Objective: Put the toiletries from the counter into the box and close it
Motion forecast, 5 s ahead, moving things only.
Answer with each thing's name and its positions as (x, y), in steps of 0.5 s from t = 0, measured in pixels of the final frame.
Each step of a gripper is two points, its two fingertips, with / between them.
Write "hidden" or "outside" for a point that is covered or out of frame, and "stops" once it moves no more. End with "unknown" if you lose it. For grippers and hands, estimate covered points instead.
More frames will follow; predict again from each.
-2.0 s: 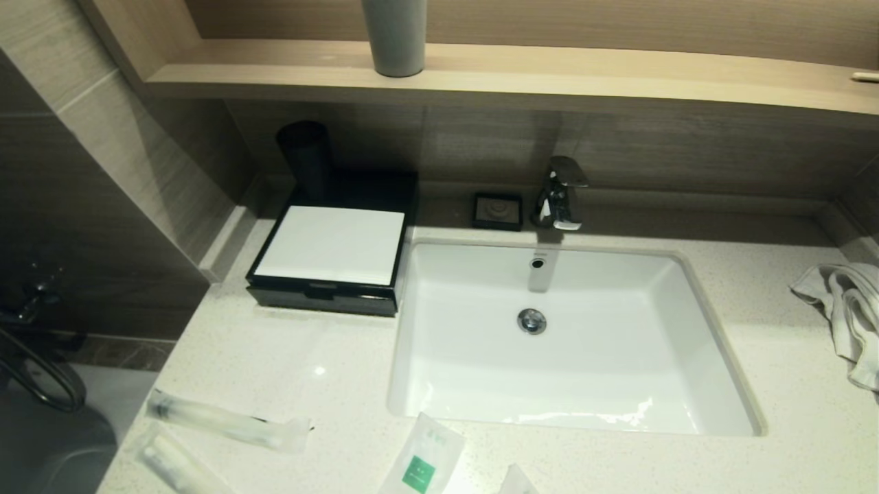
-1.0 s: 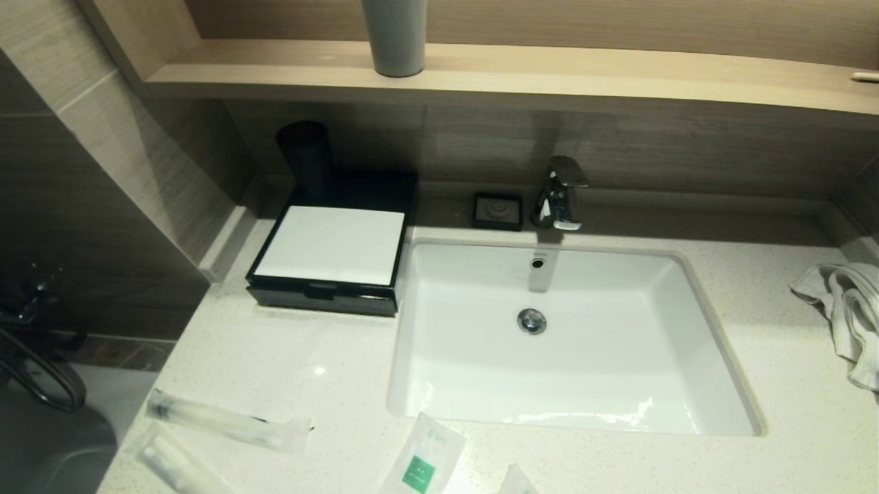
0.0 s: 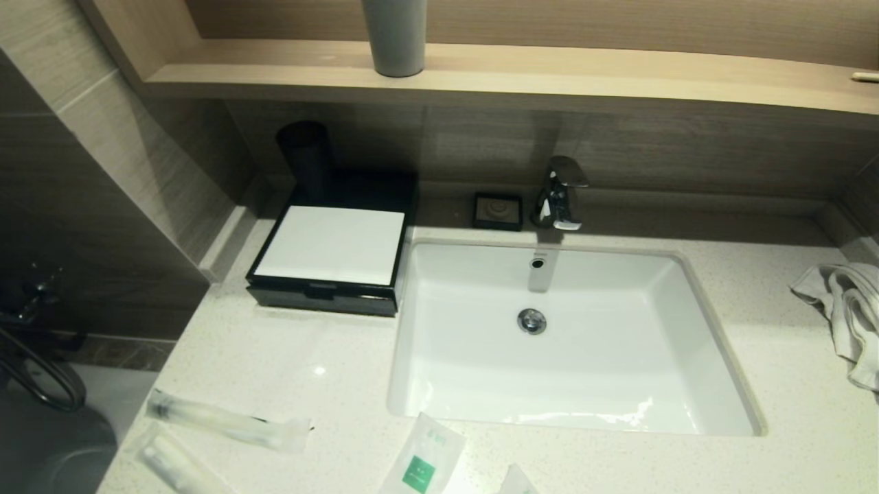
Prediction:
robot's left gripper: outside outside outside outside outside outside outside outside outside outside (123, 161)/(125, 161)

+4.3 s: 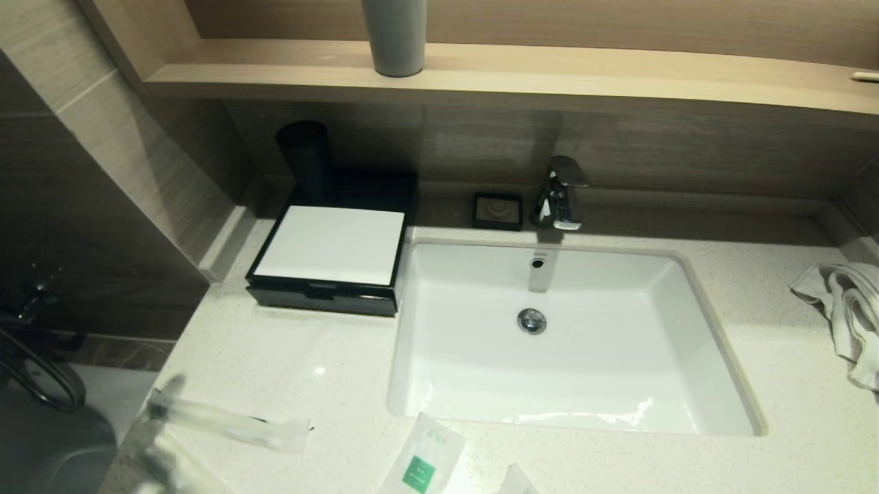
robot's left gripper: outside (81, 175)/(83, 175) (180, 141)/(182, 142) (236, 108)/(238, 108) (271, 90)/(319, 95) (303, 69)/(378, 77) (326, 57)/(410, 65) (336, 56)/(422, 63) (345, 52)/(431, 58) (350, 45)/(436, 52) (358, 40)/(442, 49)

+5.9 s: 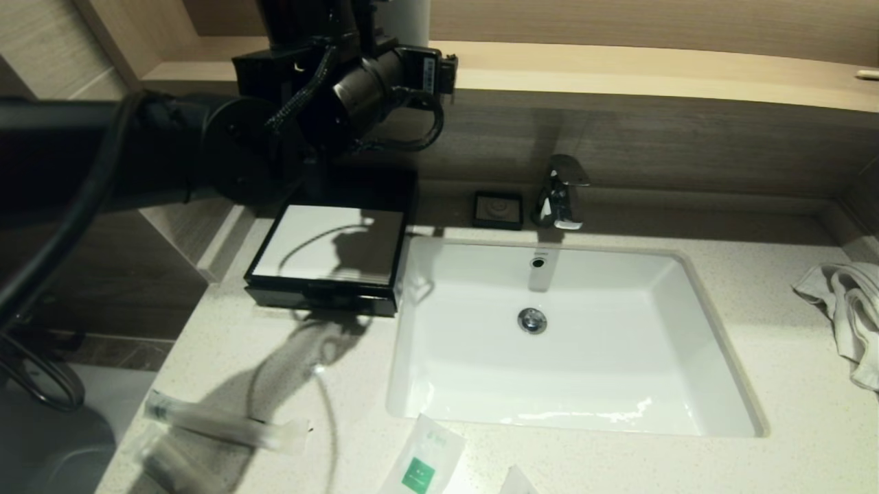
gray plastic cup: (400, 26) (400, 26) (401, 26) (402, 26) (407, 26) (406, 26) (391, 18) (353, 28) (311, 54) (281, 109) (286, 160)
robot's left gripper: (374, 46)/(456, 58) (373, 50)/(455, 62) (368, 40)/(452, 51) (369, 40)/(452, 51) (384, 41)/(435, 46) (384, 38)/(434, 43) (369, 29)/(420, 34) (341, 56)/(395, 63) (291, 87)/(349, 95) (266, 161)/(324, 168) (278, 196)/(332, 202)

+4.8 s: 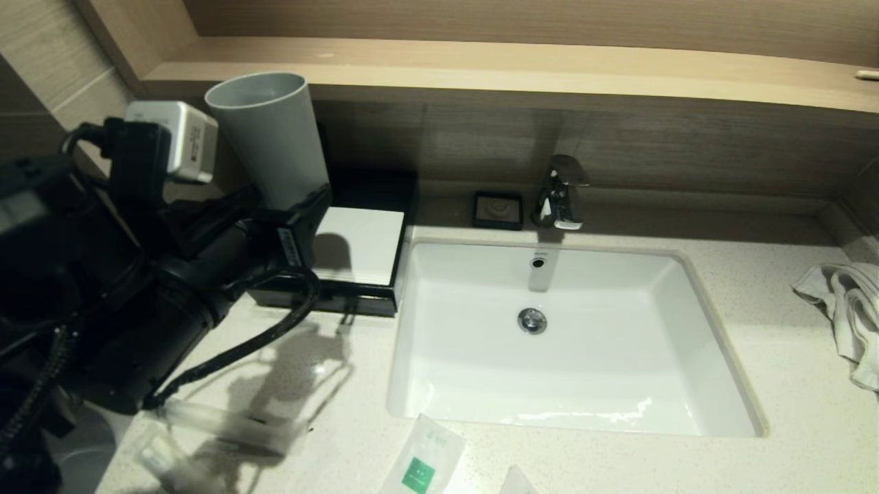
gray plastic cup: (273, 147) (305, 176) (331, 194) (348, 202) (361, 199) (370, 191) (377, 184) (371, 174) (361, 165) (368, 159) (370, 155)
robot's left gripper: (269, 183)/(325, 189) (295, 208)/(347, 214) (319, 223)/(367, 230) (335, 229)/(381, 235) (348, 225)/(392, 231) (359, 216)/(402, 221) (366, 208)/(407, 212) (359, 198)/(399, 201) (349, 189)/(388, 191) (357, 182)/(394, 184) (361, 177)/(398, 179)

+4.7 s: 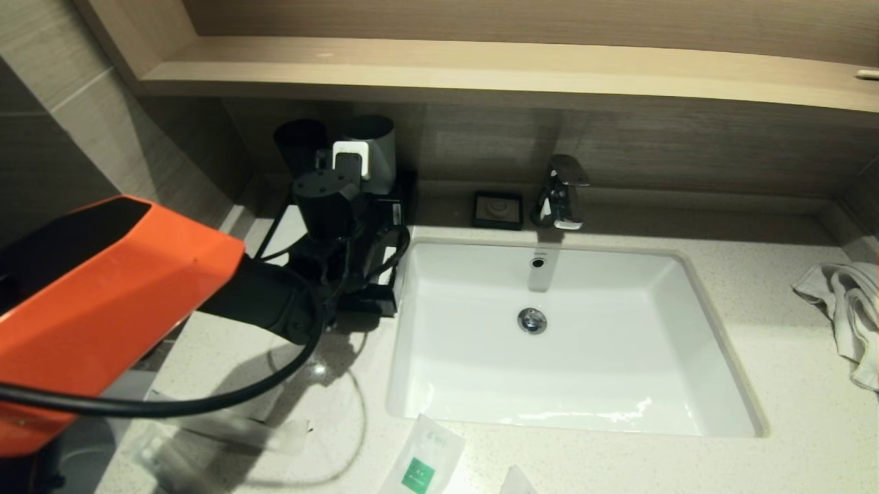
robot's left gripper: (359, 181)/(396, 182) (361, 175)/(397, 177) (353, 170)/(389, 171) (355, 169)/(390, 170) (358, 169)/(393, 169) (360, 168)/(394, 169) (361, 168)/(396, 169) (358, 172)/(398, 173) (351, 173)/(403, 174) (339, 175)/(398, 178) (316, 188)/(383, 192)

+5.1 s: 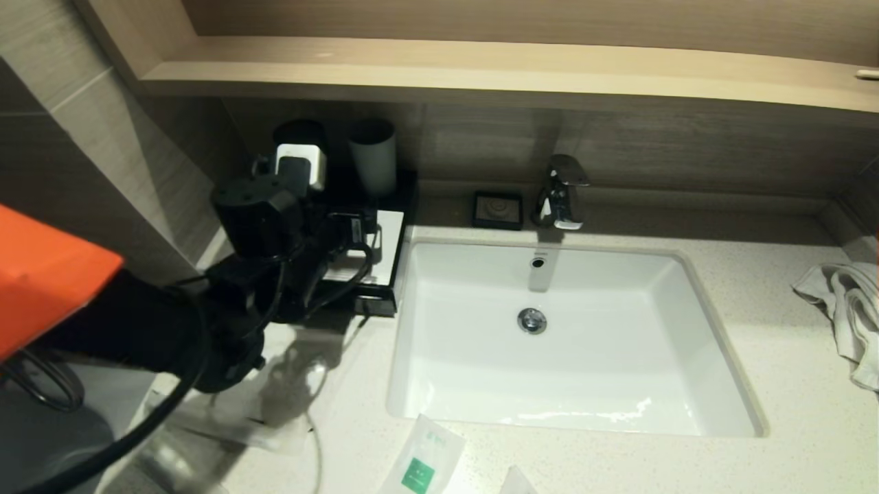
robot's left gripper: (304, 192)/(375, 197) (247, 209)/(294, 213) (217, 295)/(219, 295) (225, 334)/(227, 334) (259, 334)/(261, 334) (292, 317)/(294, 317) (299, 307)/(301, 307) (304, 298)/(306, 298) (308, 298)/(310, 298) stops

